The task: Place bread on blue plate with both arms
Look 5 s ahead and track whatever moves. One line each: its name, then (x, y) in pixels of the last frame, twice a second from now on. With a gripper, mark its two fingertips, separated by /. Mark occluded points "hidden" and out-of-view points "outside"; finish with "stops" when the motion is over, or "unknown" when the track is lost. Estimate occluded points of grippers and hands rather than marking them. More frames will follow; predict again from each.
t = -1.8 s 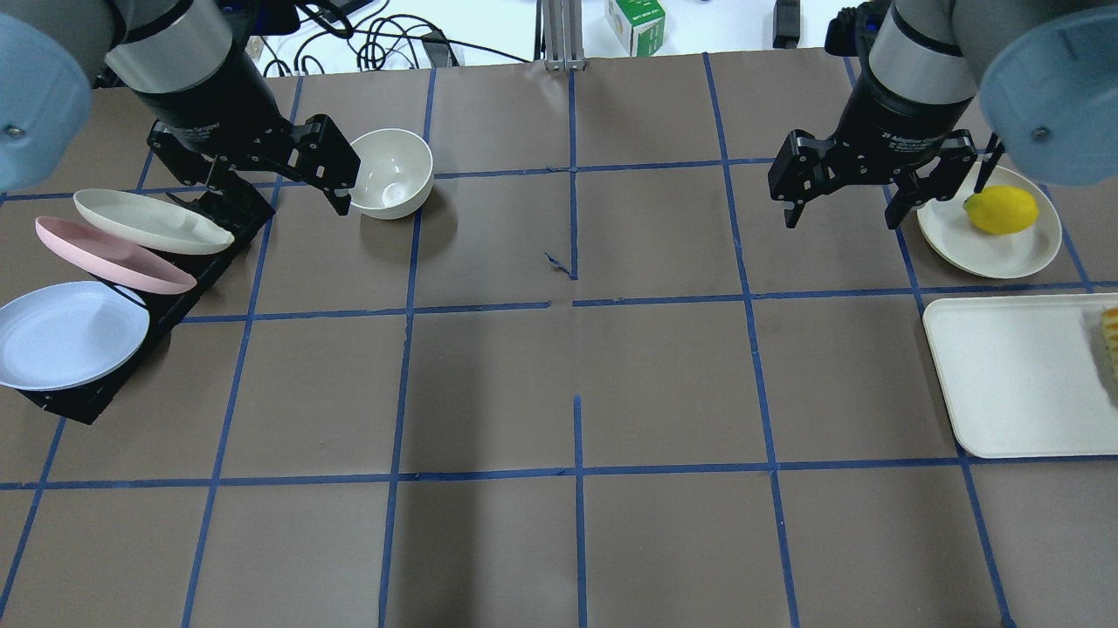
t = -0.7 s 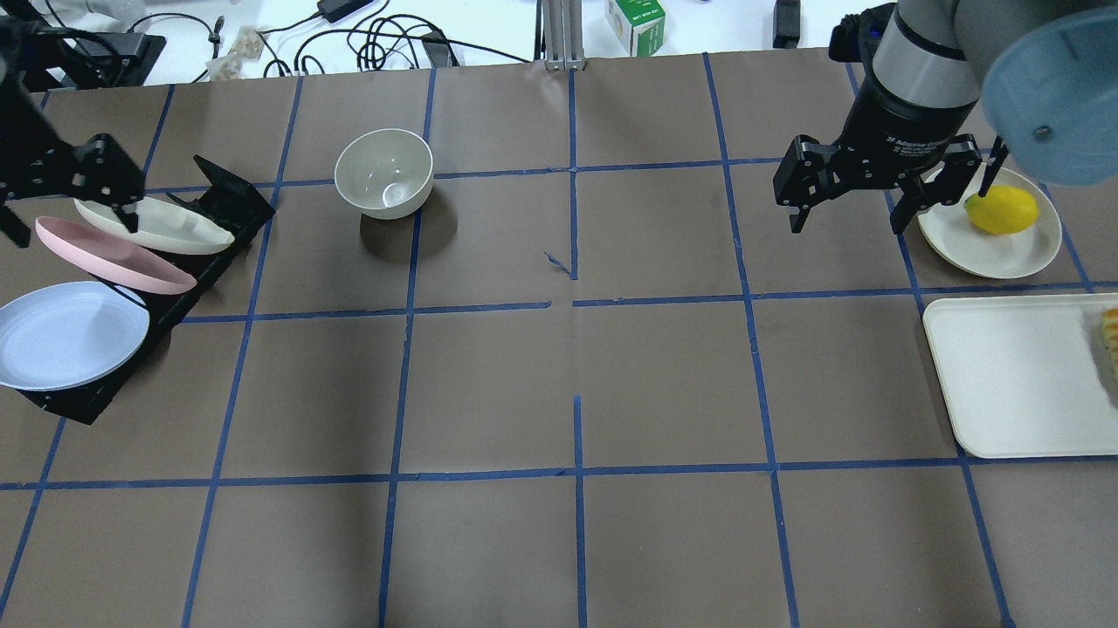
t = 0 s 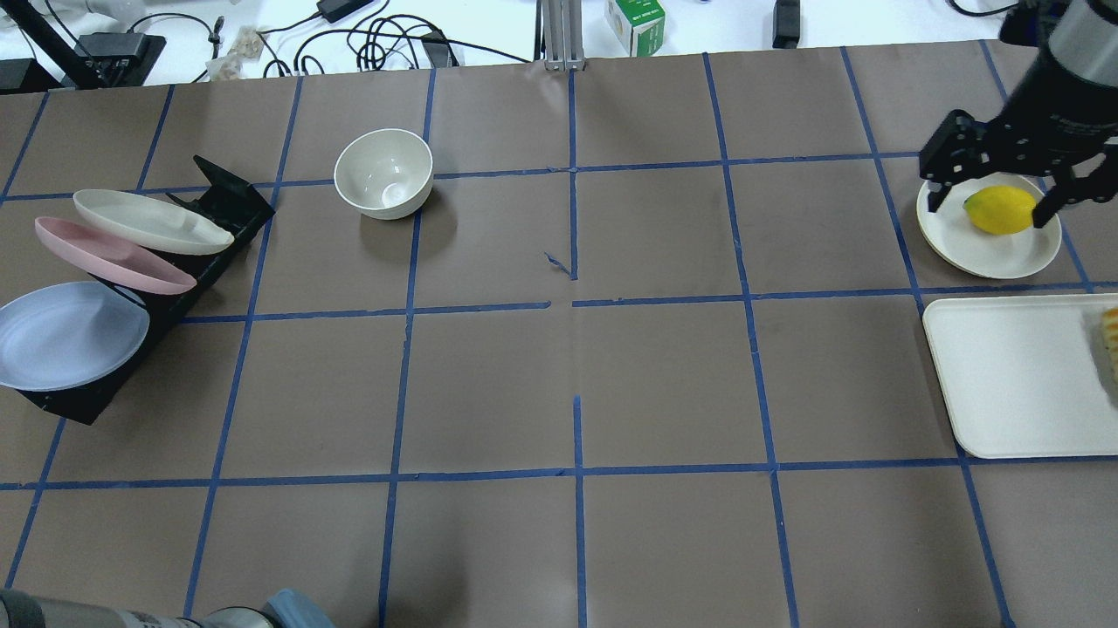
blue plate: (68, 335) (68, 335) (68, 335) (68, 335) (68, 335) (68, 335) (70, 332) (40, 327) (3, 328) (18, 326) (207, 310)
ridged golden bread: (1113, 340) (1113, 340) (1113, 340) (1113, 340) (1113, 340) (1113, 340) (1113, 340) (1113, 324) (1116, 302) hidden hidden
robot's left gripper: outside outside outside/(29, 348) outside/(26, 363) outside/(16, 367) outside/(2, 366) outside outside outside outside (113, 305)/(113, 305)
robot's right gripper: (930, 207)/(1027, 221) (1043, 234)/outside (1095, 250)/outside outside outside (1113, 323)/outside (1111, 350)/outside outside outside outside (1108, 241)/outside

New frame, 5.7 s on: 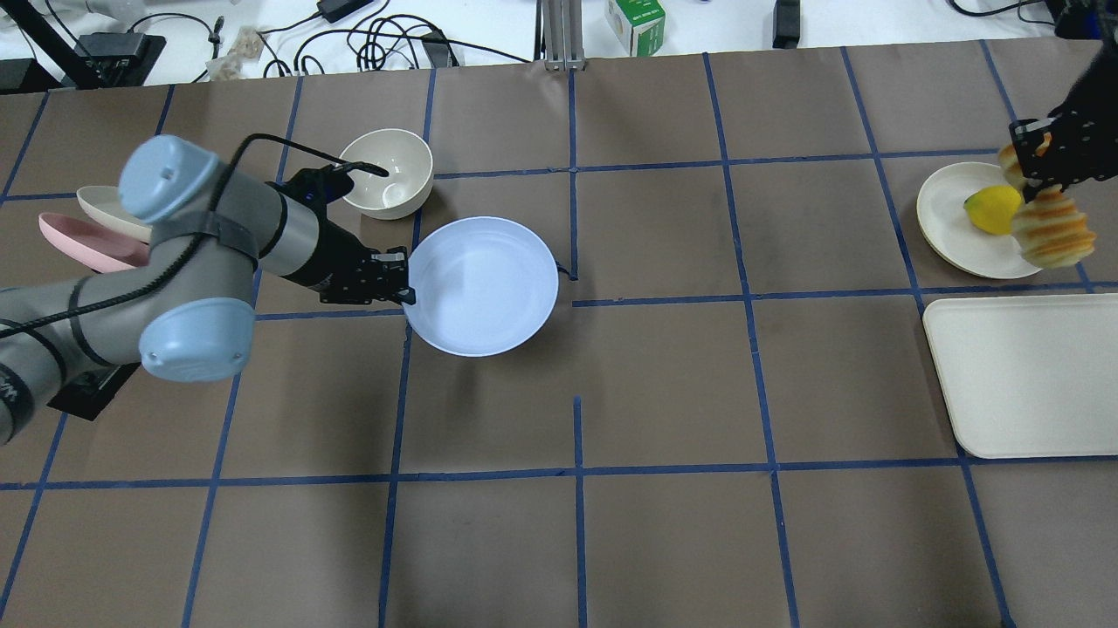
blue plate: (480, 286) (550, 312) (557, 328) stops
ridged golden bread: (1048, 215) (938, 198) (834, 212) (735, 225) (636, 264) (588, 290) (575, 303) (562, 317) (553, 324) (554, 318) (556, 314)
robot's left gripper: (417, 301)/(417, 301) (491, 324)/(491, 324) (492, 332)/(503, 329) (432, 271)/(489, 260) (315, 230)/(388, 225) (255, 198)/(342, 198) (245, 205)/(334, 205) (248, 212)/(337, 211) stops
robot's right gripper: (1031, 199)/(1041, 200) (929, 180)/(939, 180) (820, 191)/(830, 191) (707, 205)/(716, 206) (635, 240)/(643, 241) (590, 266)/(598, 268) (554, 301)/(561, 302) (553, 317)/(561, 319) (534, 302)/(573, 308) (534, 280)/(596, 292) (623, 231)/(694, 241)

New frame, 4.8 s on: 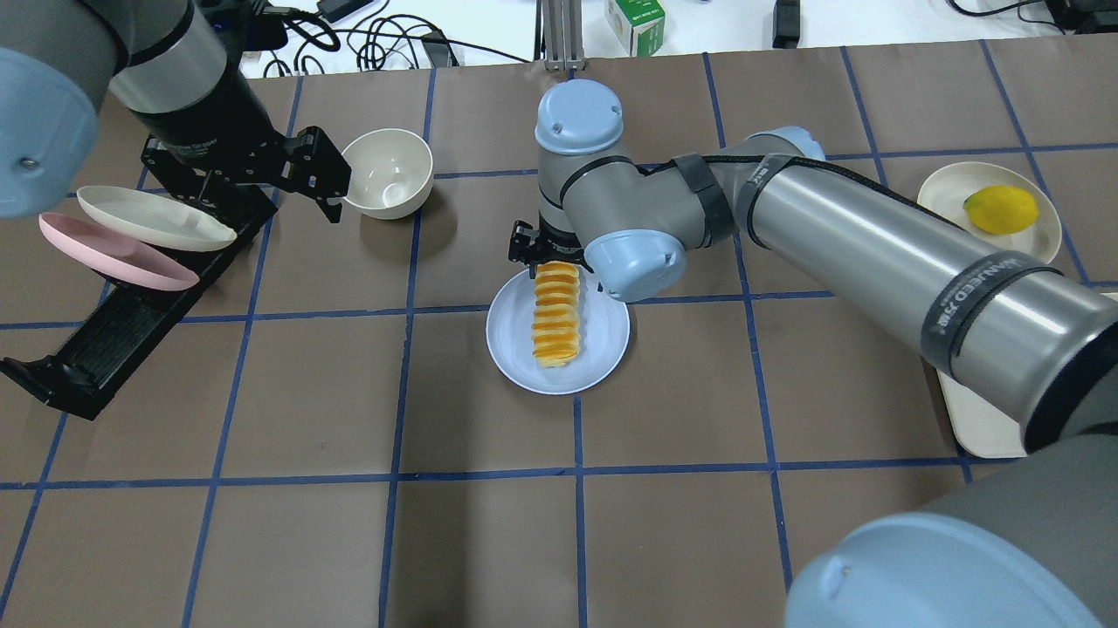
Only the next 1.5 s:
robot's right gripper: (578, 249)/(644, 260) (717, 206)/(797, 214) (783, 208)/(874, 216) (789, 214)/(881, 222)

